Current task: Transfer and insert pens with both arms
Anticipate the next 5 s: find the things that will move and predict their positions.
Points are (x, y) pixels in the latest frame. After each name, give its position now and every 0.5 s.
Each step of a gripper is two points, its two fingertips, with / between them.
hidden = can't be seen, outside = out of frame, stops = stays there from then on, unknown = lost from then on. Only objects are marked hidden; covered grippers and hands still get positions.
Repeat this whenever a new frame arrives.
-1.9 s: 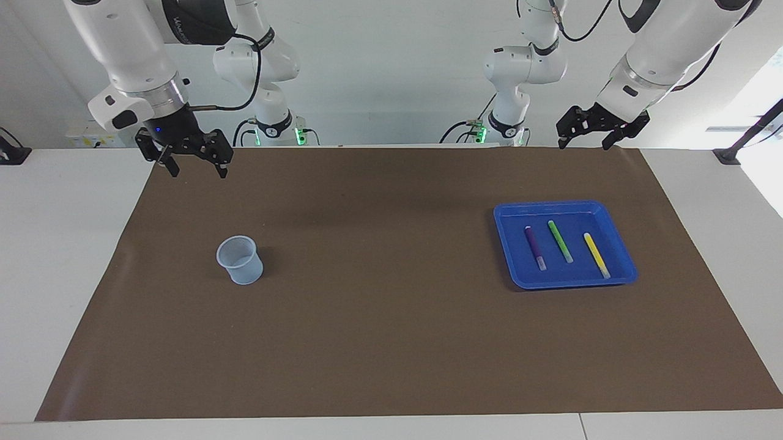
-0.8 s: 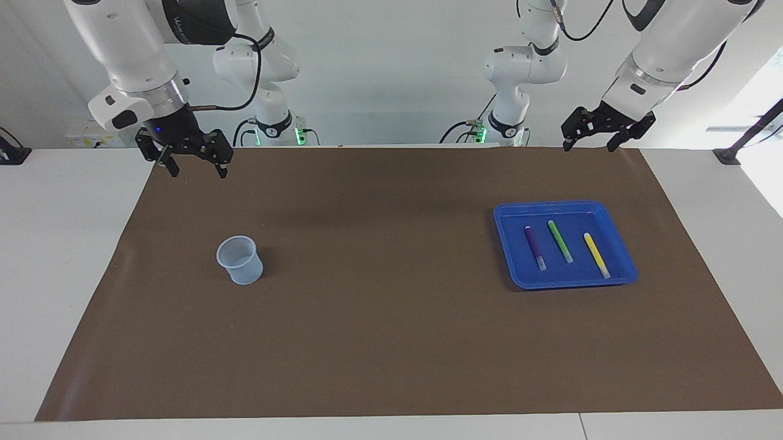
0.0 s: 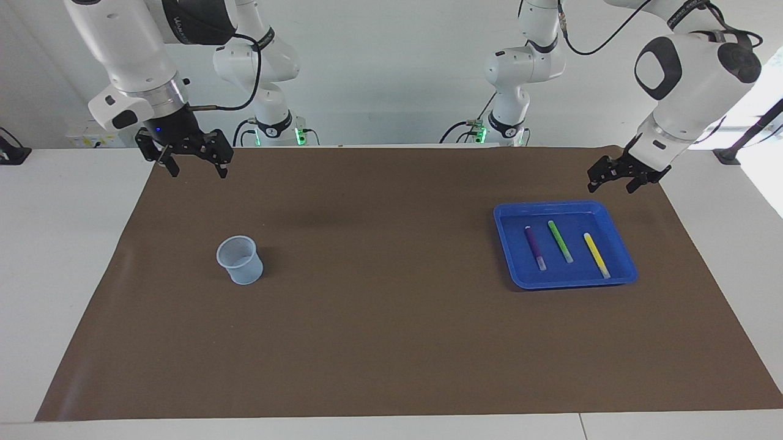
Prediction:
yellow pen: (597, 255) (597, 255) (597, 255) (597, 255) (597, 255) (597, 255) (595, 255) (597, 254) (603, 239) (576, 217) (525, 188)
robot's left gripper: (593, 189)/(629, 189) (589, 226)/(620, 226) (580, 244)/(610, 243) (579, 250)/(608, 249) (583, 253)/(607, 252) (586, 255)/(604, 255) (593, 257)/(598, 256) (595, 255)/(600, 255) (604, 241)/(610, 241) (577, 215)/(582, 213) (521, 190)/(524, 186)
robot's right gripper: (178, 173)/(223, 175) (178, 173)/(223, 175) (178, 173)/(223, 175) (178, 173)/(223, 175) (178, 173)/(223, 175) (178, 173)/(223, 175) (178, 173)/(223, 175) (178, 173)/(223, 175) (178, 173)/(223, 175) (189, 174)/(232, 173) (231, 174)/(271, 170)

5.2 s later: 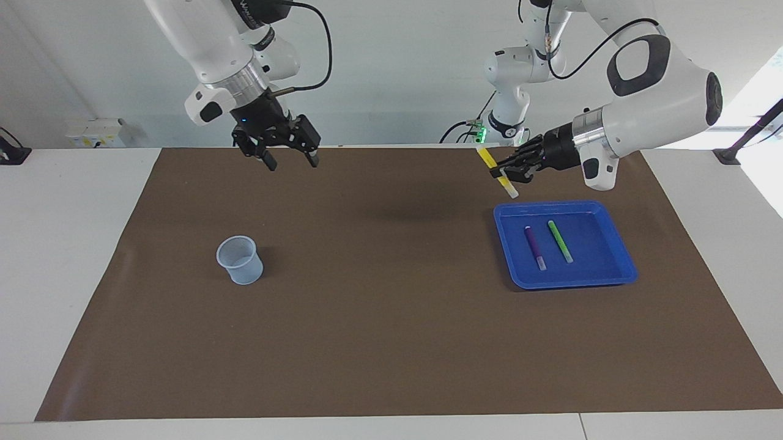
yellow pen: (497, 172) (450, 168) (415, 166) (408, 162) (406, 161) (405, 161) (397, 164) (358, 177) (271, 201) (232, 224) (230, 241)
robot's left gripper: (494, 174)/(497, 169) (447, 172)/(448, 166) (409, 170)/(408, 164) (408, 167)/(406, 160) (403, 163)/(402, 157) (404, 164)/(403, 158) (403, 164)/(402, 157) (413, 176)/(407, 144) (422, 182)/(414, 148) (469, 206)/(465, 178) (527, 219)/(536, 199)
robot's right gripper: (276, 167)/(315, 164) (337, 152)/(369, 151) (375, 146)/(410, 140) (374, 157)/(410, 150) (378, 158)/(412, 152) (395, 157)/(405, 155) (394, 157)/(401, 156) (354, 175)/(361, 174) (265, 202)/(273, 201) (219, 223)/(226, 221) (222, 237)/(229, 235)

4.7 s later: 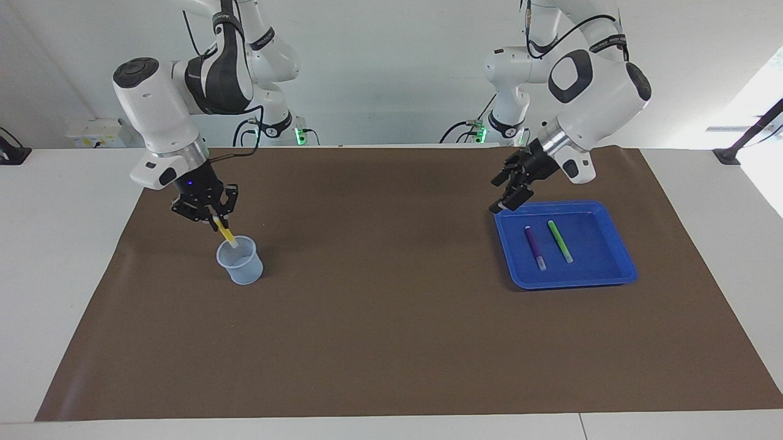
yellow pen: (226, 233) (233, 245) stops
green pen: (560, 242) (560, 242) (560, 242) (560, 242) (560, 242) (560, 242) (558, 242) (562, 239) (545, 222) (508, 202) (456, 183)
robot's left gripper: (491, 210)/(492, 185) (539, 224)/(557, 210) (551, 244)/(583, 242) (550, 255)/(582, 255) (550, 252)/(579, 252) (550, 251)/(573, 249) (559, 251)/(564, 250) (562, 249)/(568, 248) (559, 234)/(564, 232) (514, 213)/(516, 209) (462, 189)/(463, 183)
robot's right gripper: (218, 228)/(225, 226) (224, 241)/(232, 239) (227, 243)/(234, 241) (221, 244)/(244, 237) (208, 241)/(247, 231) (197, 213)/(240, 208) (190, 189)/(236, 188) (184, 170)/(229, 170) (182, 169)/(227, 170) (210, 173)/(252, 169) (290, 164)/(326, 156)

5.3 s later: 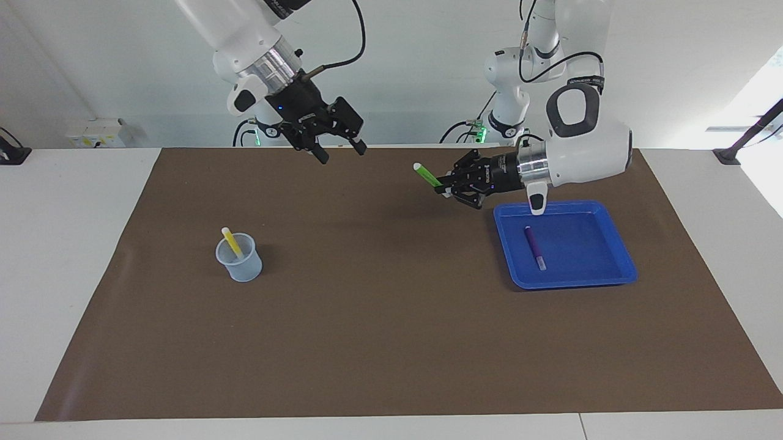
green pen: (432, 180) (406, 173) (398, 170) (398, 170) (382, 177) (336, 194) (260, 218) (232, 232) (236, 239) (241, 242) (243, 244)
robot's left gripper: (438, 190)/(438, 184) (409, 181)/(408, 175) (403, 180)/(403, 174) (404, 181)/(403, 175) (403, 180)/(402, 174) (424, 195)/(416, 165) (474, 219)/(462, 188) (509, 225)/(509, 200) (532, 232)/(551, 217) (532, 243)/(564, 243) (520, 245)/(551, 249)
robot's right gripper: (329, 161)/(364, 152) (371, 161)/(407, 151) (369, 165)/(405, 157) (380, 169)/(396, 166) (385, 168)/(392, 167) (324, 195)/(332, 194) (246, 216)/(254, 213) (219, 231)/(226, 229) (231, 234)/(238, 232) (232, 238)/(239, 235) (235, 239)/(242, 237)

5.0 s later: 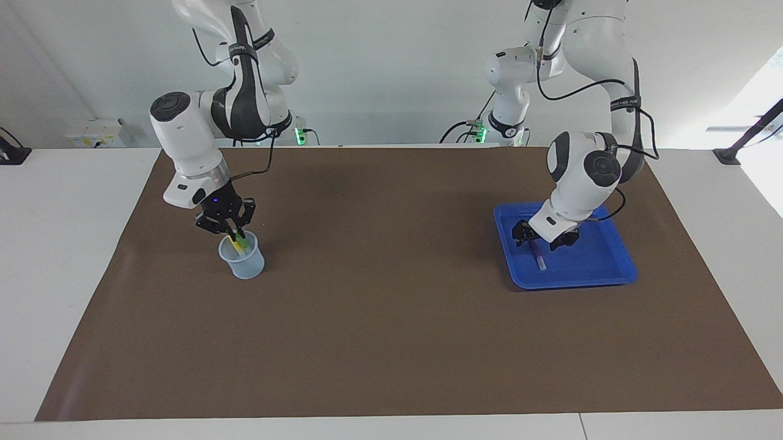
purple pen: (536, 248) (536, 248) (535, 248) (537, 248) (542, 241) (538, 224) (495, 202) (431, 176) (394, 169) (385, 168) (381, 167)
robot's left gripper: (520, 245)/(551, 249) (520, 249)/(549, 252) (524, 252)/(543, 254) (534, 254)/(540, 255) (550, 249)/(556, 249) (540, 232)/(544, 229) (502, 210)/(502, 206) (435, 184)/(436, 177) (396, 176)/(396, 169) (389, 174)/(388, 168) (385, 175)/(384, 169)
robot's right gripper: (235, 239)/(242, 237) (228, 241)/(249, 234) (214, 241)/(249, 230) (195, 220)/(234, 215) (206, 196)/(246, 195) (211, 179)/(252, 178) (200, 172)/(241, 172) (232, 167)/(270, 166) (309, 157)/(344, 158) (339, 165)/(373, 165) (358, 164)/(378, 165)

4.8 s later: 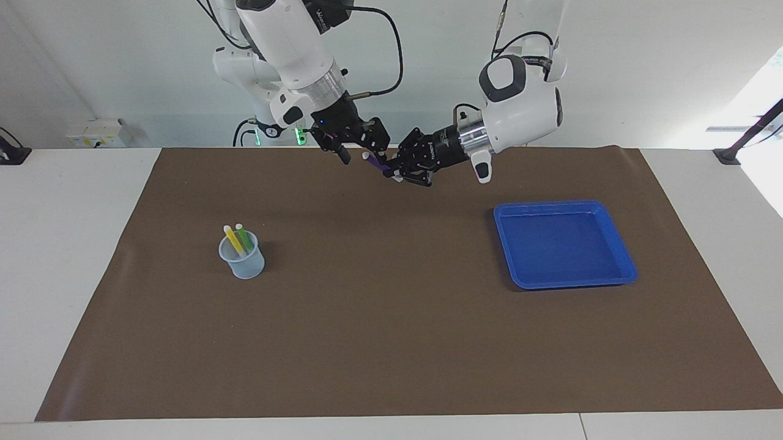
purple pen: (382, 167) (380, 167) (371, 170) (337, 182) (273, 204) (227, 235) (228, 249) (232, 256) (237, 260) (241, 260) (242, 249)
robot's left gripper: (385, 175)/(385, 168) (384, 175)/(383, 169) (386, 180)/(383, 167) (405, 194)/(395, 159) (443, 207)/(434, 178) (496, 207)/(506, 186) (560, 177)/(596, 167) (579, 138)/(624, 136) (571, 157)/(613, 155) stops
robot's right gripper: (350, 162)/(383, 162) (369, 165)/(376, 165) (366, 166)/(374, 166) (329, 182)/(337, 181) (267, 205)/(276, 203) (215, 233)/(224, 230) (223, 251)/(230, 248) (224, 261)/(235, 258) (203, 262)/(242, 249) (180, 232)/(224, 223) (160, 189)/(206, 192)

